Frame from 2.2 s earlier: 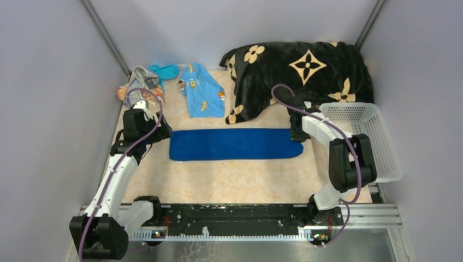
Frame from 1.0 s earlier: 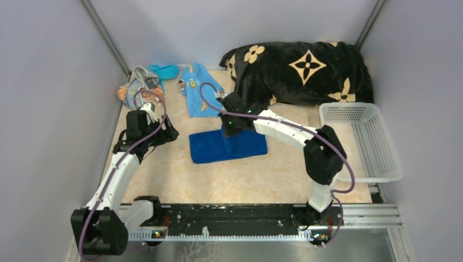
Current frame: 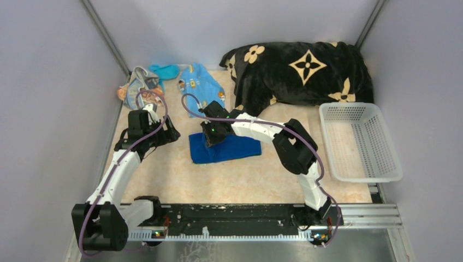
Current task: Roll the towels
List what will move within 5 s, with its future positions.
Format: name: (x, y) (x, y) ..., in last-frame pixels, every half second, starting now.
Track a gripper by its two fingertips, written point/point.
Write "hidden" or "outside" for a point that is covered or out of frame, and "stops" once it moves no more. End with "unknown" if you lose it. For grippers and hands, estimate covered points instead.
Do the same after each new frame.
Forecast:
robot's left gripper: (164, 139)/(180, 134) (171, 139)/(184, 135) (194, 143)/(201, 140) (196, 146)/(202, 143) (194, 145)/(201, 142) (198, 147)/(204, 144) (199, 146)/(205, 144) (200, 145)/(206, 143) (203, 144)/(203, 144) (197, 146)/(197, 146) (194, 141)/(194, 141)
robot's right gripper: (206, 147)/(208, 146) (205, 149)/(211, 147) (240, 137)/(251, 135) (245, 139)/(257, 137) (246, 138)/(258, 137) (246, 138)/(258, 136) (246, 138)/(258, 136) (246, 138)/(258, 137) (247, 140)/(258, 138) (245, 141)/(257, 140) (242, 144)/(254, 142)

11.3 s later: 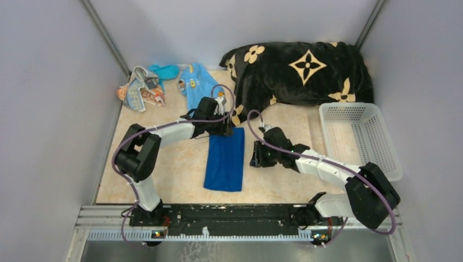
dark blue towel: (225, 160) (226, 160) (227, 159) (229, 159) (229, 158) (229, 157) (229, 156) (230, 155) stops
robot's left gripper: (224, 132)/(233, 133) (217, 146)/(226, 147) (218, 164)/(227, 165) (222, 165)/(230, 166) (222, 161)/(232, 161) (220, 170)/(227, 171) (219, 171)/(225, 171) (208, 163)/(215, 162) (205, 149)/(215, 149) (207, 163)/(216, 163) (200, 158)/(210, 155)
robot's right gripper: (250, 164)/(256, 163) (241, 134)/(247, 135) (238, 133)/(241, 134) (240, 130)/(241, 131) (241, 128)/(245, 129) (241, 164)/(248, 163) (242, 177)/(249, 175) (233, 180)/(241, 177) (243, 139)/(251, 138) (249, 140)/(257, 140) (236, 156)/(247, 151)

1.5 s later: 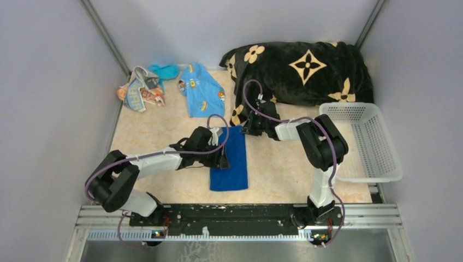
robot's left gripper: (222, 165)/(230, 167) (223, 161)/(232, 161) (219, 170)/(227, 170) (219, 171)/(225, 171) (208, 164)/(215, 163) (205, 149)/(215, 149) (207, 163)/(216, 163) (200, 158)/(211, 155) (187, 166)/(198, 159) (188, 167)/(198, 160) (193, 169)/(202, 161)
robot's right gripper: (241, 131)/(241, 131) (241, 128)/(245, 129) (241, 163)/(247, 162) (243, 176)/(249, 175) (233, 181)/(241, 178) (243, 140)/(251, 139) (249, 140)/(257, 140) (237, 155)/(248, 150) (211, 178)/(219, 168) (215, 181)/(219, 174) (220, 176)/(220, 175)

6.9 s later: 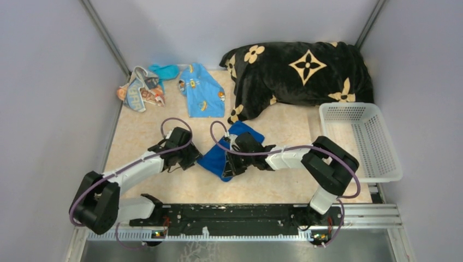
robot's left gripper: (194, 163)/(202, 156) (188, 169)/(198, 161) (199, 174)/(207, 168) (202, 167)/(210, 162) (208, 162)/(213, 158) (208, 162)/(215, 158) (209, 161)/(215, 157) (208, 161)/(215, 157) (202, 163)/(212, 157) (198, 168)/(210, 160) (207, 167)/(213, 162)
robot's right gripper: (223, 176)/(223, 176) (225, 176)/(226, 176) (225, 176)/(225, 176) (225, 176)/(226, 176) (222, 171)/(227, 170) (216, 169)/(222, 163) (221, 175)/(226, 170) (225, 174)/(231, 168) (226, 172)/(227, 171) (223, 181)/(223, 181) (224, 180)/(224, 180)

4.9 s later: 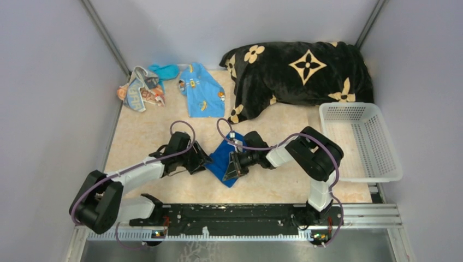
robot's left gripper: (205, 168)/(213, 161) (210, 164)/(212, 162) (209, 164)/(212, 162) (209, 164)/(212, 162) (200, 162)/(209, 155) (197, 165)/(206, 157) (205, 165)/(213, 159) (210, 162)/(215, 157) (212, 160)/(219, 156) stops
robot's right gripper: (224, 180)/(224, 180) (222, 179)/(226, 177) (218, 179)/(226, 171) (222, 183)/(226, 176) (219, 176)/(220, 175) (219, 175)/(220, 175) (221, 174)/(221, 174) (222, 173)/(224, 173) (222, 169)/(228, 166) (217, 173)/(224, 167) (223, 173)/(230, 166)

